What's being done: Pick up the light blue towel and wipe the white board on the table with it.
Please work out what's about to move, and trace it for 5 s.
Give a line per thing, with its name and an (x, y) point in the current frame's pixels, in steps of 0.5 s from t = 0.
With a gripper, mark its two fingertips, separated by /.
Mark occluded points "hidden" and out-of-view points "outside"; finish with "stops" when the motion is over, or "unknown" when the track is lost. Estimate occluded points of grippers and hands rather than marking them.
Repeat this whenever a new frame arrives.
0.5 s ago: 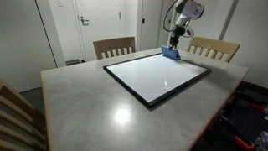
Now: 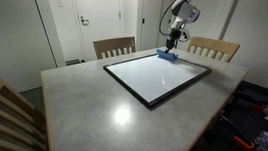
light blue towel: (167, 55) (166, 56) (164, 57) (163, 58) (161, 59) (158, 59) (152, 61) (148, 62) (144, 63) (141, 64) (138, 64)
gripper: (166, 54)/(166, 54) (166, 55)/(166, 55) (164, 57)/(164, 57) (162, 61)/(162, 61) (160, 62)/(160, 62) (155, 62)/(155, 62) (150, 63)/(150, 63) (145, 64)/(145, 64) (142, 66)/(142, 65) (139, 67)/(139, 67) (136, 68)/(136, 68)

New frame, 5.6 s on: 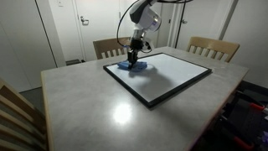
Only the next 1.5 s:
light blue towel: (132, 66) (127, 68) (123, 69) (120, 70)
gripper: (130, 70)/(130, 70) (125, 72)/(125, 72) (120, 74)/(120, 74) (119, 74)/(117, 73)

